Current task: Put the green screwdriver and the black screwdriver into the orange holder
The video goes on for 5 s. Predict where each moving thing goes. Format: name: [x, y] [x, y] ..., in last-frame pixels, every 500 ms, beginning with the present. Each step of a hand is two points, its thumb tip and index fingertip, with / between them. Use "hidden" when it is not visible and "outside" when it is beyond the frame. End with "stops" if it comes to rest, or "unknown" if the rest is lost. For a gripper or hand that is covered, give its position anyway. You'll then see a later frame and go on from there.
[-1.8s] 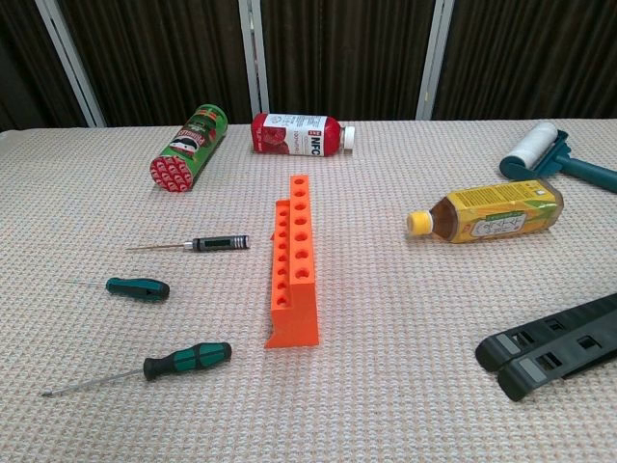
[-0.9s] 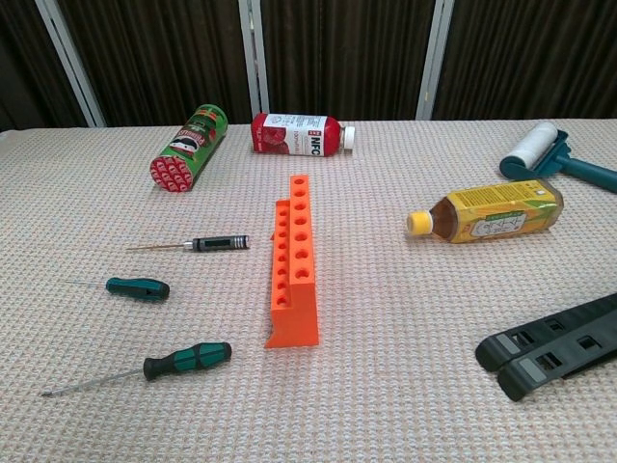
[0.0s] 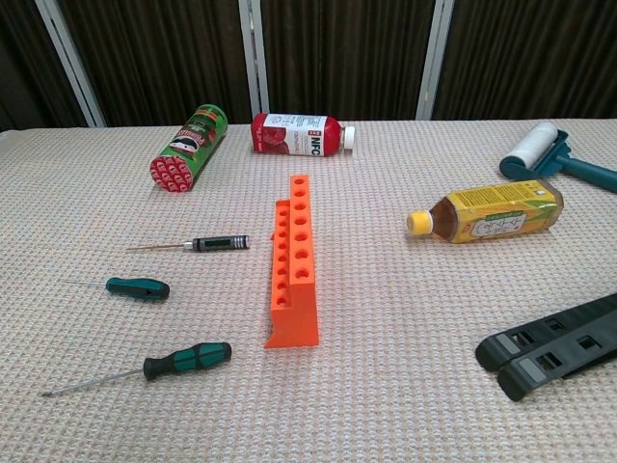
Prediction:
small green screwdriver: [127, 287] [127, 287] [127, 287] [127, 287] [124, 287] [139, 267] [198, 186] [287, 122] [290, 130] [295, 147] [302, 157]
robot hand: outside outside [126, 296]/[155, 266] [144, 301]/[167, 273] [149, 301]/[162, 279] [159, 269]/[167, 249] [202, 158]/[209, 140] [283, 72]/[287, 56] [288, 81]/[291, 66] [294, 101]/[298, 87] [303, 113]/[307, 99]

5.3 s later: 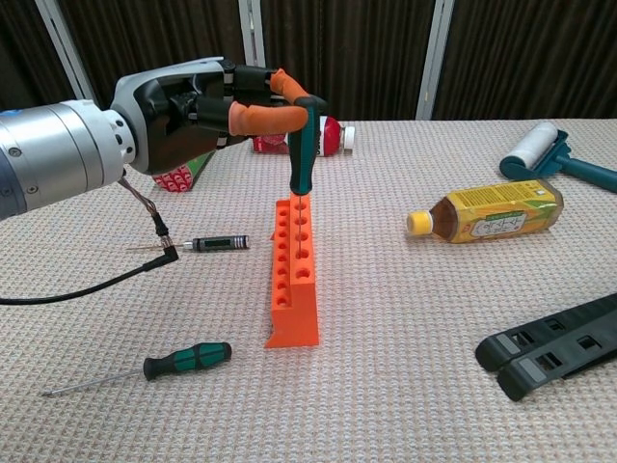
small green screwdriver: [303, 159] [301, 182] [300, 208] [298, 224] stops
robot hand: [306, 117]/[308, 101] [302, 147]/[306, 128] [300, 180]/[304, 160] [298, 197]/[300, 177] [297, 205]/[300, 186] [296, 203]/[306, 178] [280, 180]/[303, 140] [203, 140]/[226, 111] [113, 157]/[128, 150] [141, 217]/[150, 202] [200, 233]/[208, 219]

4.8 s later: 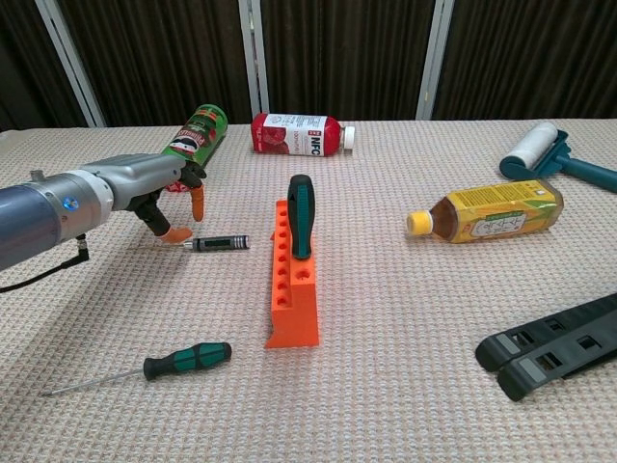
black screwdriver with silver rings: [204, 244] [204, 244] [204, 245] [206, 244] [213, 227] [219, 167] [238, 100] [290, 67] [303, 74] [307, 87] [307, 96]
robot hand: [190, 232]/[199, 219] [215, 233]/[222, 220] [228, 246]/[228, 234] [230, 250]/[230, 235] [236, 230]/[235, 215] [238, 155]/[233, 141] [248, 75]/[241, 63] [300, 37]/[292, 26] [312, 46]/[302, 37] [316, 60]/[306, 50] [316, 70]/[306, 61]

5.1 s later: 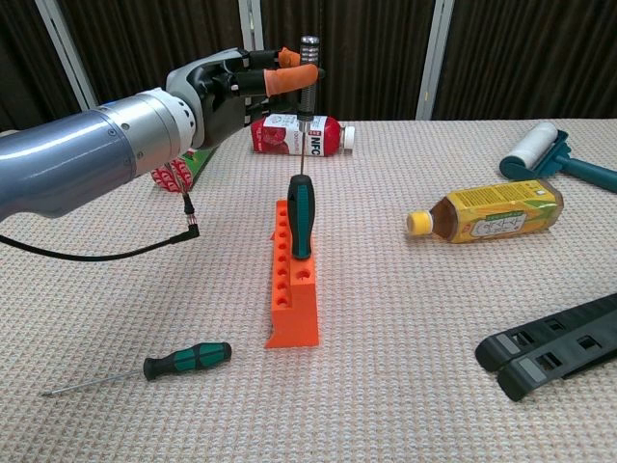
black screwdriver with silver rings: [307, 97] [309, 109] [309, 136] [306, 148] [303, 161] [303, 174] stops
robot hand: [316, 72]/[306, 63] [319, 85]/[309, 75] [319, 117]/[311, 103] [315, 130]/[307, 116] [311, 144]/[301, 129] [309, 156]/[300, 141] [308, 156]/[300, 139] [300, 151]/[308, 121] [295, 126]/[308, 95] [306, 115]/[321, 102] [316, 109]/[326, 106]

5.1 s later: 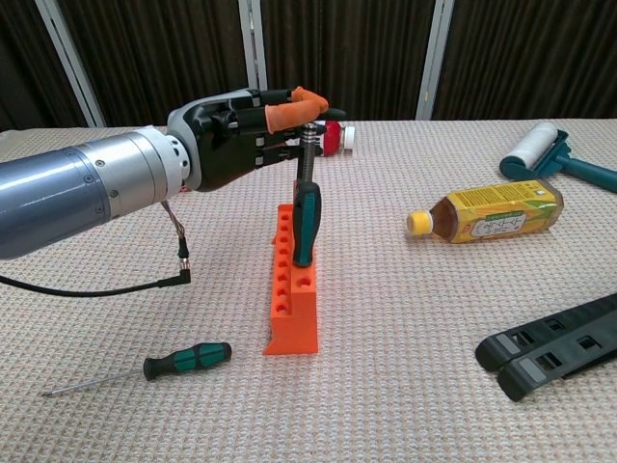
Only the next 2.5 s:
robot hand: [318, 108]/[326, 106] [310, 108]/[318, 106] [306, 105]/[319, 103] [295, 75]/[318, 66] [211, 48]/[241, 29] [109, 62]/[135, 43]

